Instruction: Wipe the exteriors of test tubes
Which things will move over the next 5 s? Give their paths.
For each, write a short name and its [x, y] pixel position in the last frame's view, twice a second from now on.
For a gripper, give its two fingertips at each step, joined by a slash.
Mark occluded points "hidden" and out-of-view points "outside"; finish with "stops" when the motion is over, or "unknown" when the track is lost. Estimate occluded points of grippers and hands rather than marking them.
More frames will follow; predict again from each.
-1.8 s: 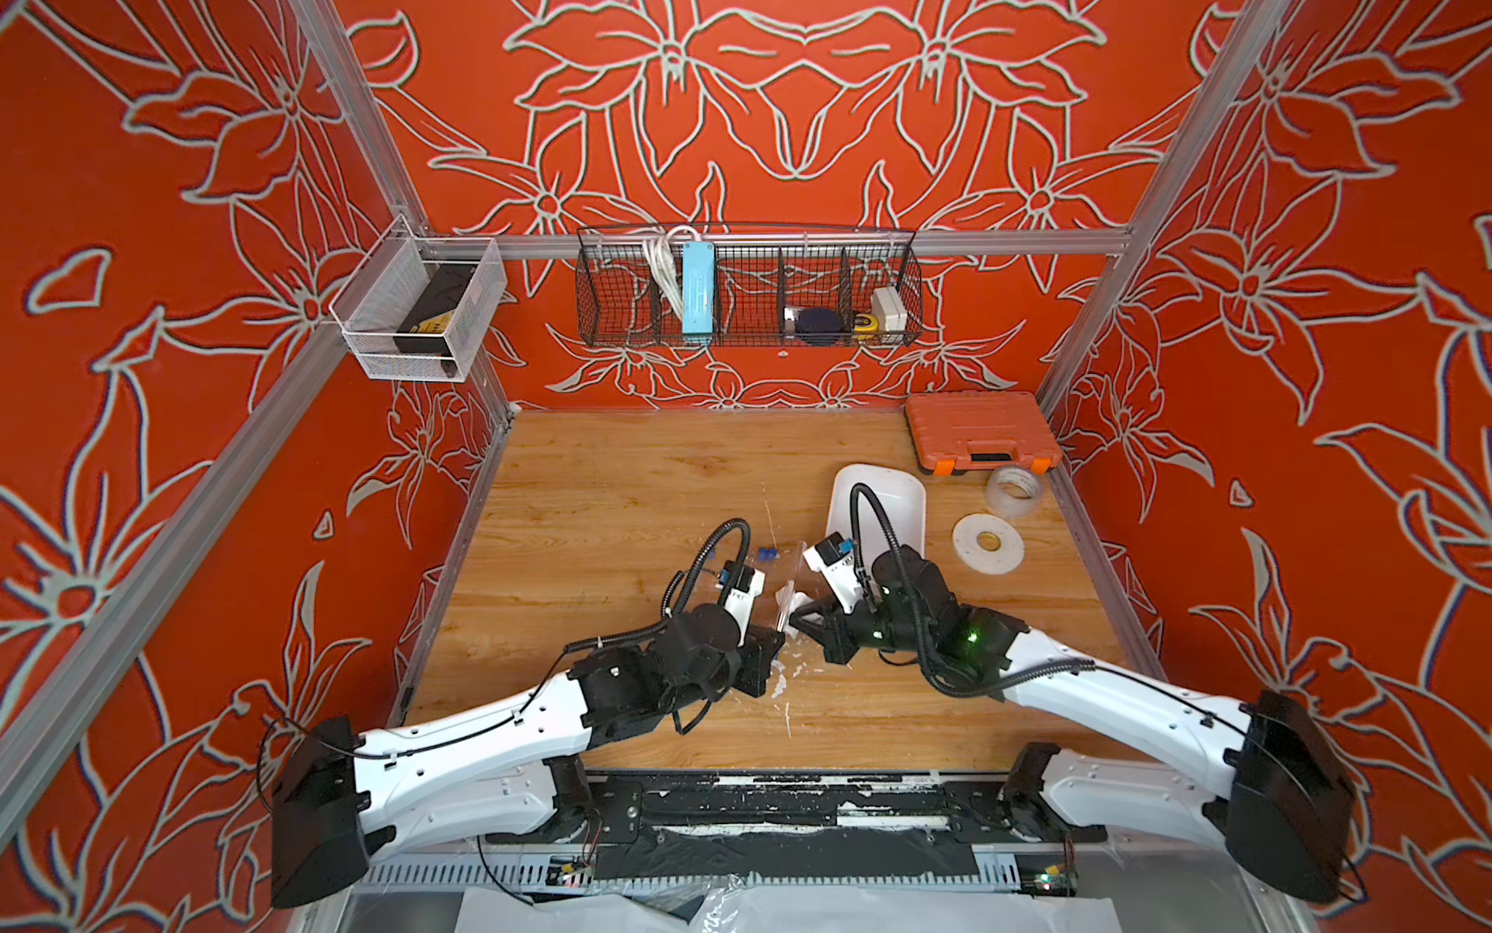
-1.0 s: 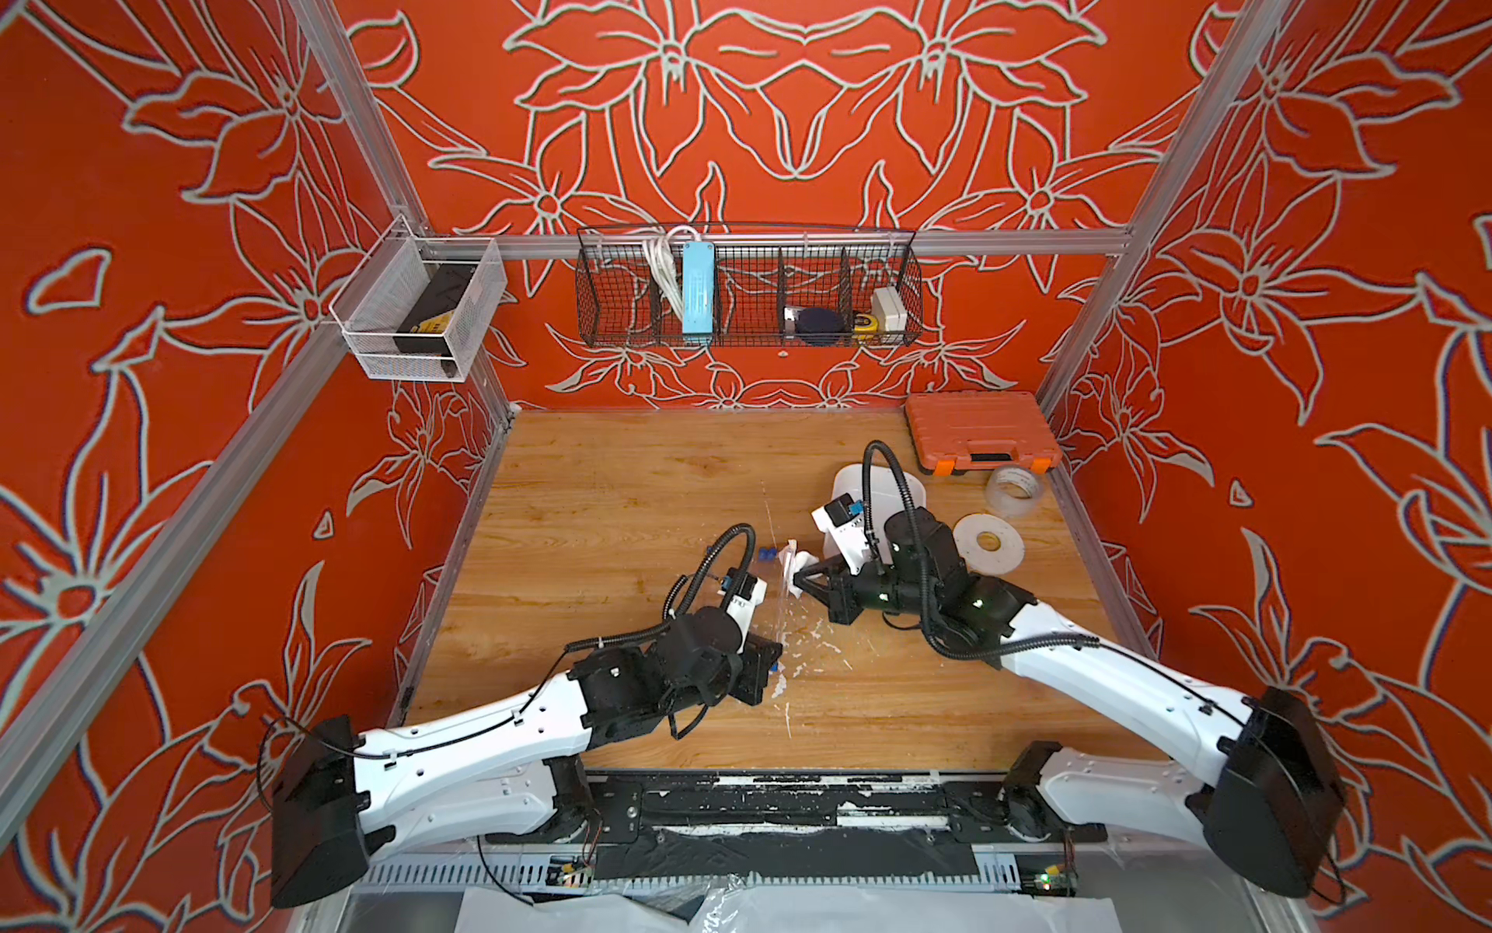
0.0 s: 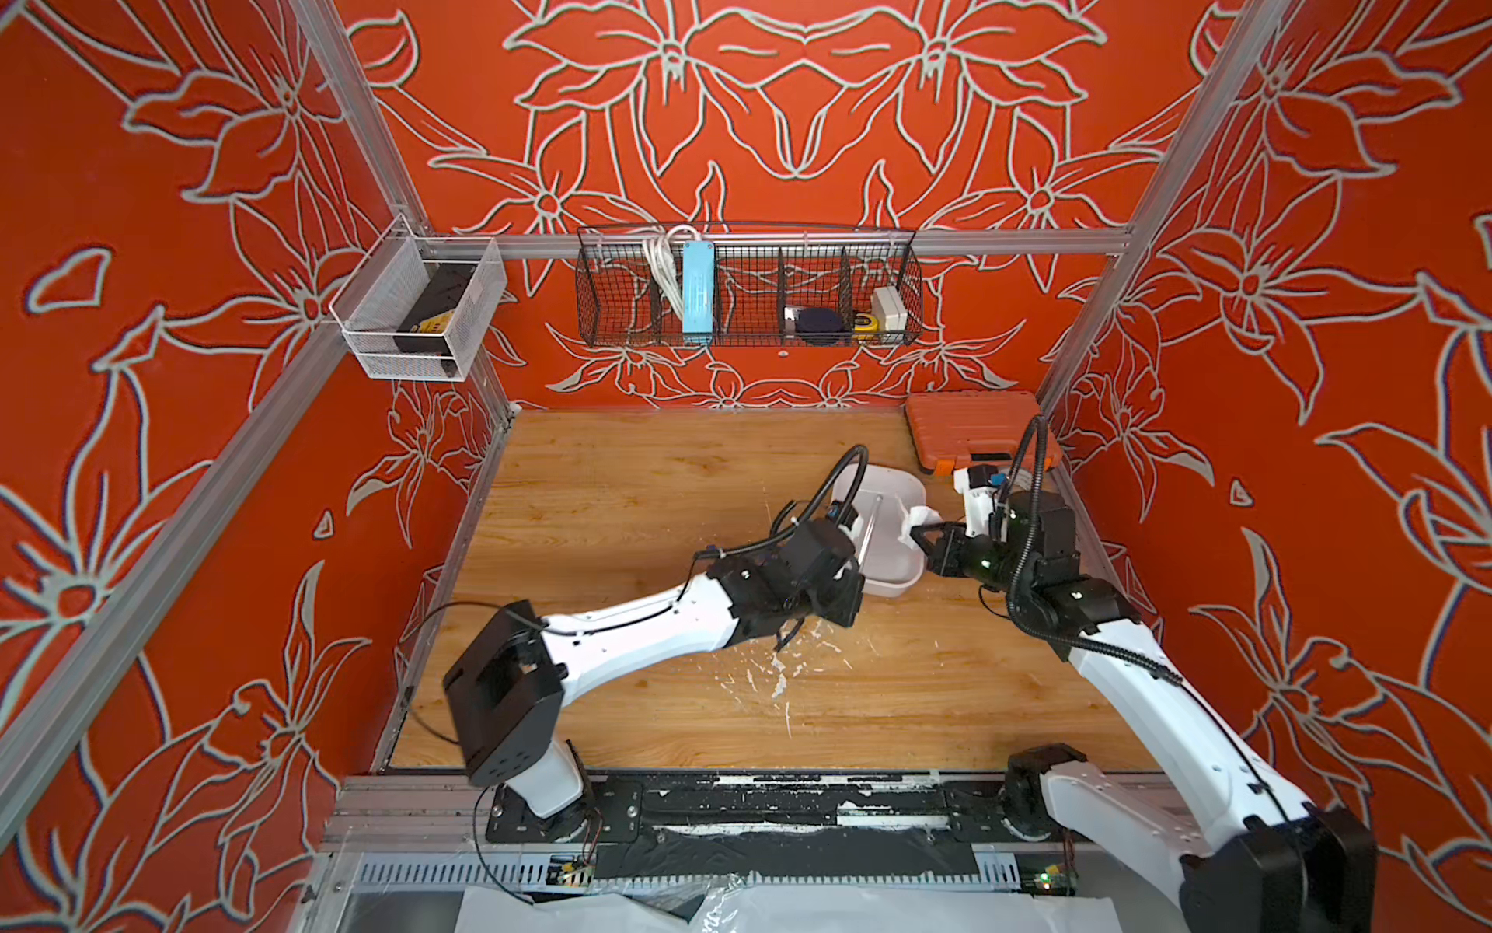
white wipe: [918, 525] [928, 533] [937, 541] [927, 555] [839, 590] [827, 603] [823, 603] [823, 599] [825, 599] [825, 602] [804, 618]
left gripper: [860, 576]/[858, 585] [874, 561]/[869, 576] [887, 546]/[880, 567] [866, 544]/[861, 566] [706, 592]/[725, 595] [702, 595]/[716, 597] [703, 605]/[714, 607] [709, 617]/[719, 619] [713, 623]/[723, 625] [718, 627]/[727, 630] [736, 641]/[741, 646]
right gripper: [914, 529]/[914, 536] [924, 538]/[924, 545] [934, 546]/[934, 553] [925, 560]/[925, 567] [844, 595]/[842, 602] [832, 607]/[829, 614] [828, 608]/[825, 615] [828, 604]/[826, 611] [830, 604]/[828, 611] [830, 606]/[828, 613] [808, 625]/[805, 632]

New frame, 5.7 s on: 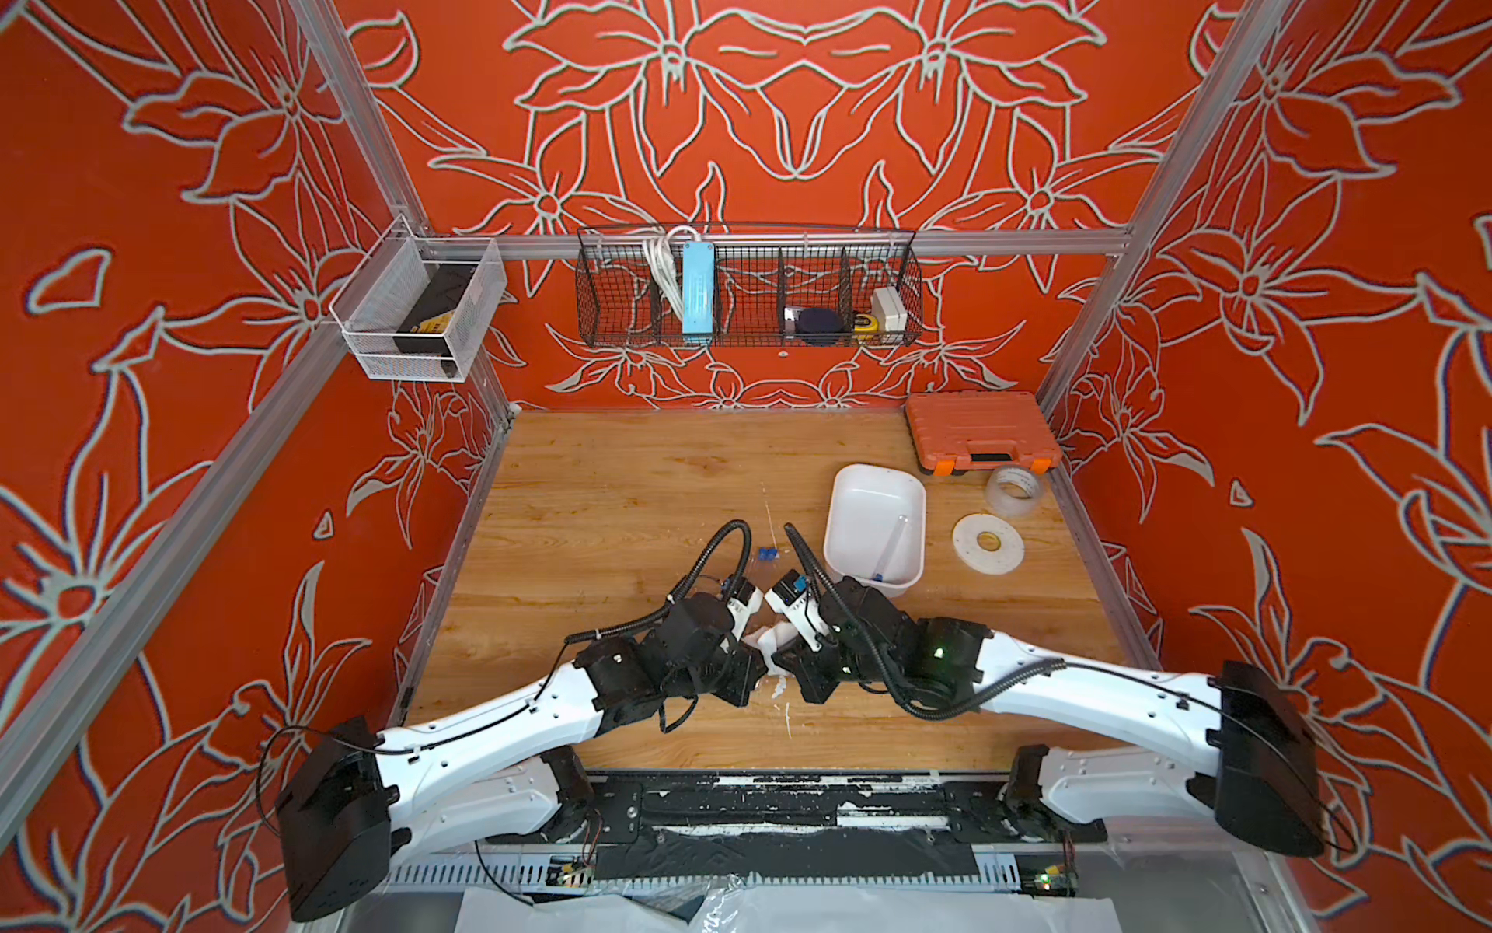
white wipe: [774, 641] [774, 644] [793, 638] [799, 628] [809, 596] [813, 573] [811, 606] [797, 646] [793, 646] hidden [802, 632]
blue-capped test tube: [767, 641] [774, 639] [784, 634] [786, 635] [785, 640] [779, 650] [783, 665] [788, 667] hidden hidden [795, 653]
left gripper: [762, 660]/[760, 669] [772, 665]/[769, 674] [781, 665]/[779, 674] [783, 668]/[781, 677] [780, 675]/[778, 682] [772, 683]/[770, 692] [772, 690]/[772, 700] [786, 683]/[790, 690] stops
right gripper: [776, 651]/[774, 658] [781, 653]/[779, 660] [796, 643]/[793, 650] [803, 631]/[801, 638] [811, 603]/[808, 610] [822, 580]/[820, 587] [821, 611]/[818, 618] [802, 655]/[800, 662] [795, 655]/[793, 662] [790, 653]/[788, 660] [809, 634]/[807, 641]

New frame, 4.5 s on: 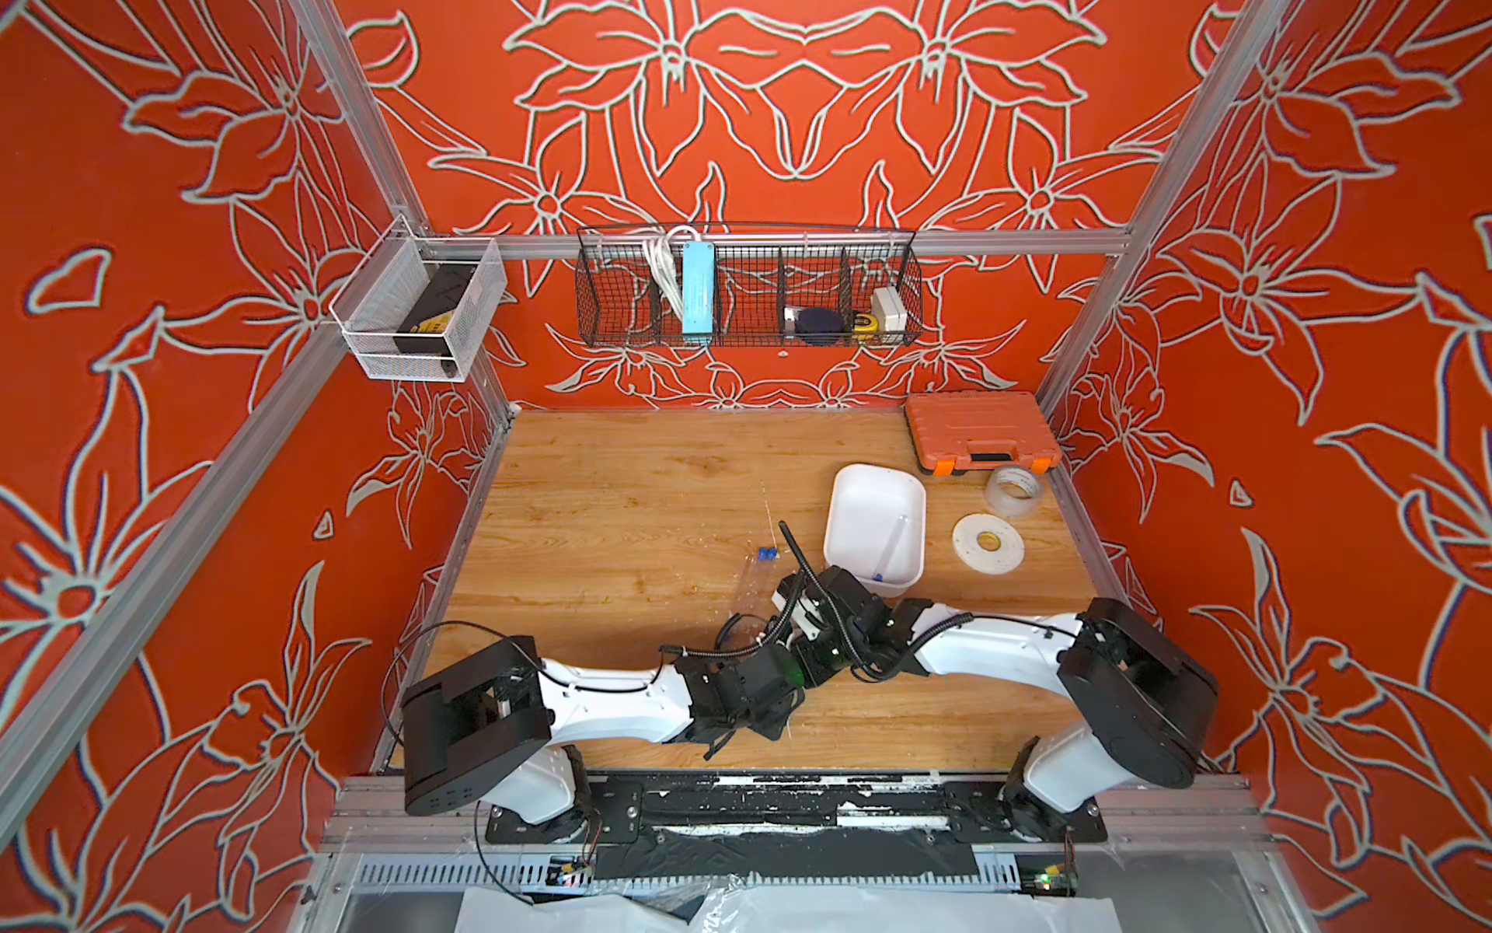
white wipe: hidden [802, 632] hidden [800, 639] [801, 634] [805, 627] [798, 620] [775, 631] [777, 623] stops
blue-capped test tube: hidden [795, 653] hidden hidden [793, 651] [785, 649] [772, 642] [768, 637] stops
left gripper: [793, 683]/[797, 690] [790, 681]/[797, 686] [792, 681]/[799, 686] [793, 680]/[800, 684] [791, 679]/[798, 683] [782, 675]/[789, 680] [766, 668]/[773, 673] [761, 667]/[768, 671] stops
right gripper: [790, 653]/[788, 660] [809, 634]/[807, 641] [794, 648]/[792, 655] [798, 646]/[795, 653] [807, 633]/[805, 640] [811, 627]/[808, 634] [804, 627]/[801, 634] [779, 640]/[777, 647] [780, 631]/[778, 638] stops

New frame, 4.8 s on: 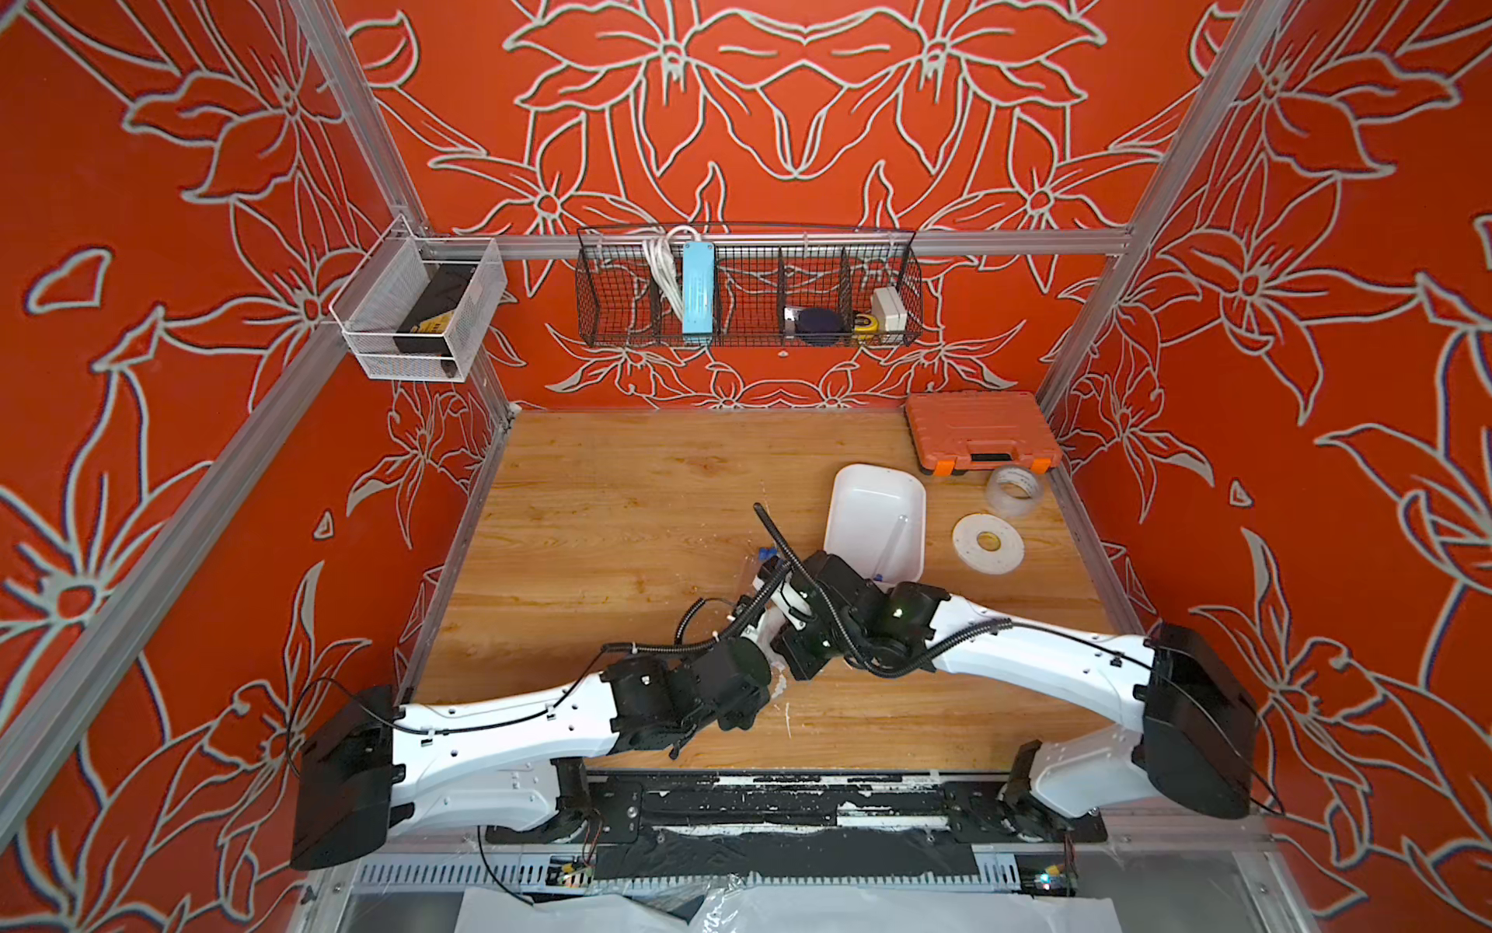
white wipe: [772, 630] [776, 595] hidden [767, 611] [779, 600] [783, 597] [775, 615] [777, 604] [781, 525] [865, 518] [921, 599]
blue-capped test tube: [762, 630] [760, 628] [760, 633] [760, 631] [768, 623] [775, 617] [773, 613] [769, 611] [779, 616] [809, 583] [907, 525]
left gripper: [755, 665]/[762, 669] [751, 665]/[758, 669] [756, 667]/[763, 671] [754, 665]/[761, 670] [756, 661]/[761, 667] [762, 653]/[766, 661] [766, 646]/[768, 655] [766, 643]/[768, 652] [774, 646]/[774, 655] [804, 616]/[802, 625] [898, 546]/[902, 553]
right gripper: [774, 637]/[772, 644] [782, 602]/[779, 609] [766, 625]/[764, 632] [770, 615]/[767, 622] [784, 602]/[781, 609] [788, 598]/[786, 605] [777, 618]/[775, 625] [776, 610]/[774, 617] [788, 532]/[786, 539] [870, 527]/[867, 534] [918, 604]/[916, 611]

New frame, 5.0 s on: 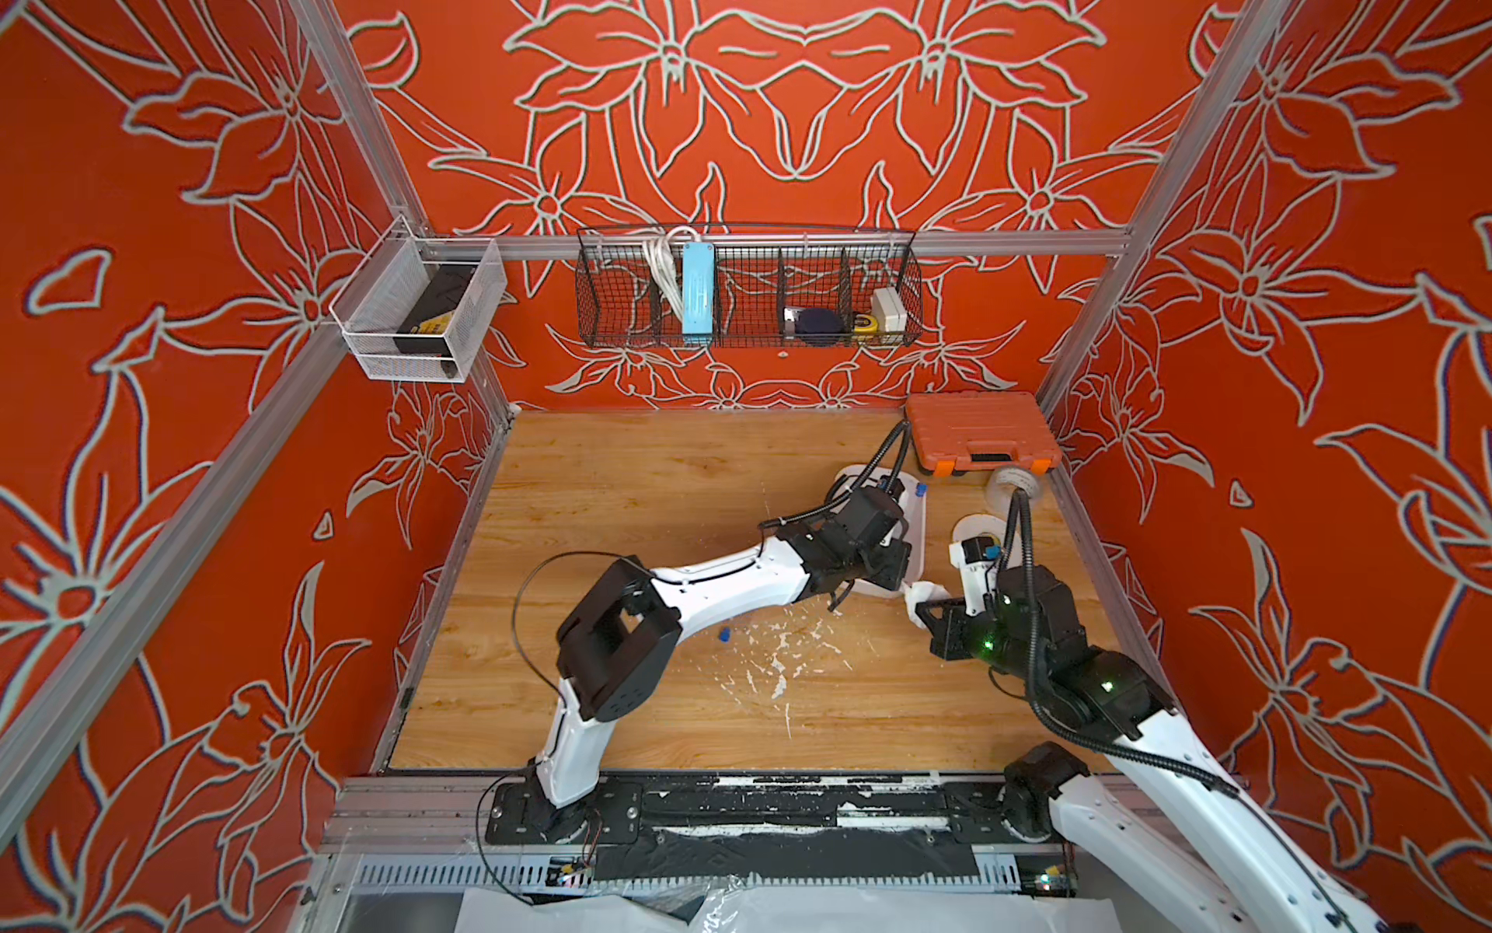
white wipe: [921, 599] [908, 613] [896, 627] [869, 631] [832, 630] [839, 633] [835, 631] [828, 627] [824, 623] [809, 603] [794, 590]
blue-capped test tube: [907, 525] [880, 526] [852, 527] [842, 527] [842, 527] [845, 529] [846, 529] [846, 529] [846, 529] hidden hidden
blue-capped test tube: [734, 602] hidden hidden hidden hidden hidden hidden hidden hidden [772, 564] [776, 574]
left gripper: [898, 546]/[902, 553] [864, 550]/[862, 567] [830, 554]/[823, 582] [782, 581]/[782, 603] [725, 625]/[741, 627] [727, 628]/[745, 631] [725, 634]/[744, 637] [723, 639]/[741, 641] [728, 636]/[740, 638] [753, 606]/[754, 612] [767, 600]/[762, 610]
right gripper: [918, 604]/[916, 611] [909, 618]/[906, 625] [899, 631]/[897, 638] [874, 633]/[873, 641] [839, 627]/[839, 637] [848, 631]/[848, 640] [845, 629]/[845, 638] [839, 624]/[839, 634] [836, 620]/[836, 629] [818, 602]/[818, 611] [801, 590]/[801, 599]

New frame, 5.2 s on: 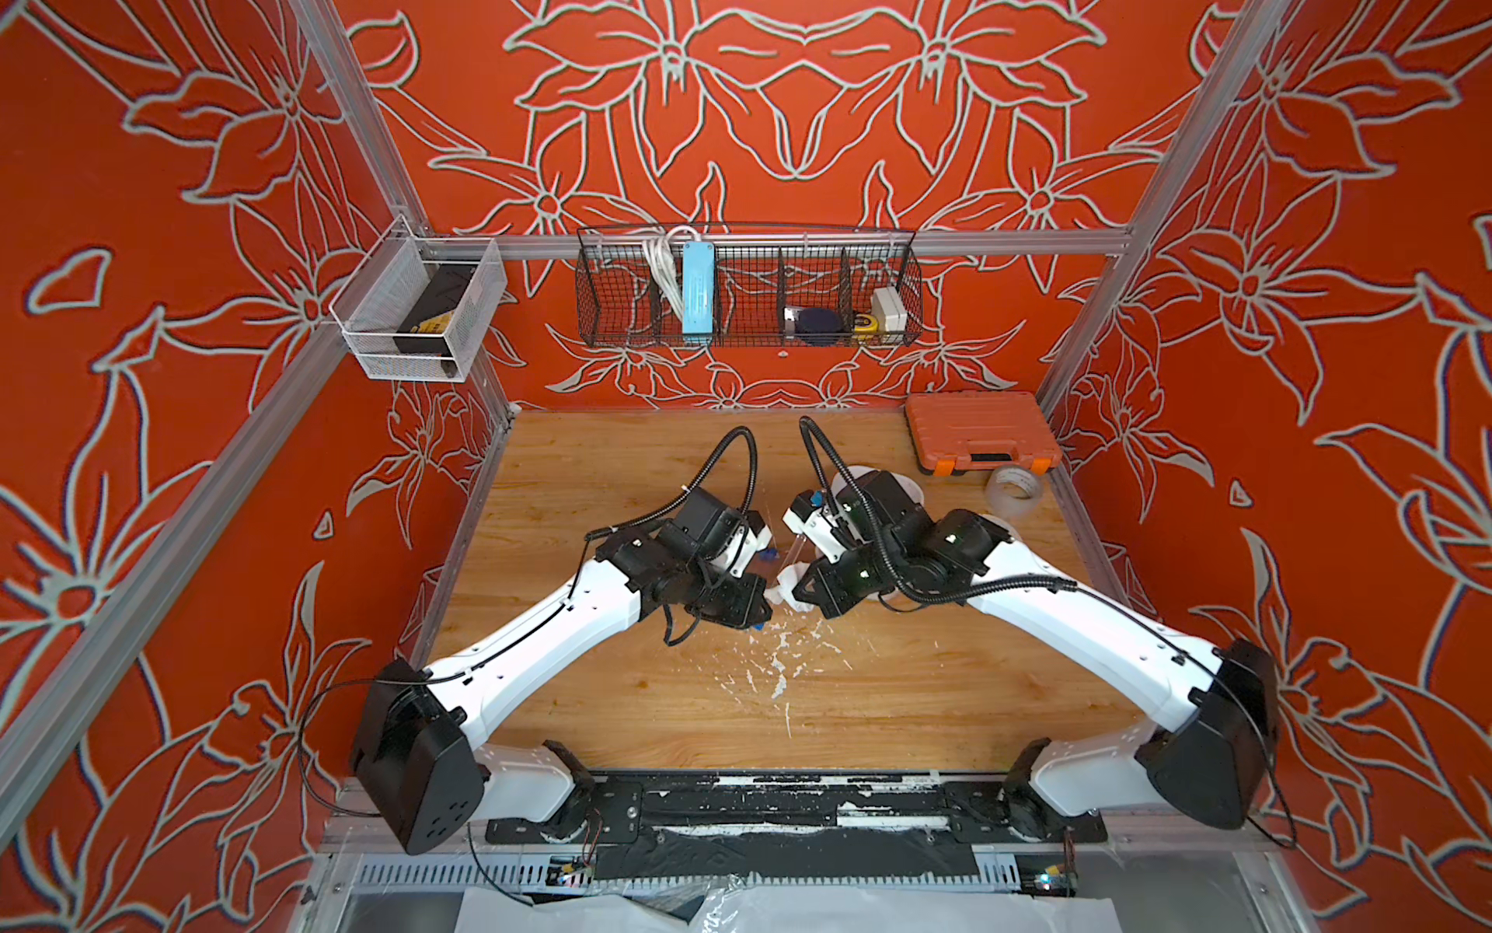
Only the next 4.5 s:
white wipe: [788, 588] [795, 576] [803, 564] [788, 580] [790, 554] [782, 563] [784, 590] [792, 553] [784, 546] [783, 567]
right gripper: [795, 588]/[795, 597] [805, 576]/[805, 585] [814, 564]/[814, 574] [796, 579]/[796, 588] [797, 550]/[797, 559] [787, 561]/[787, 570] [786, 590]/[786, 599] [798, 552]/[798, 561] [791, 545]/[791, 554] [789, 568]/[789, 576]

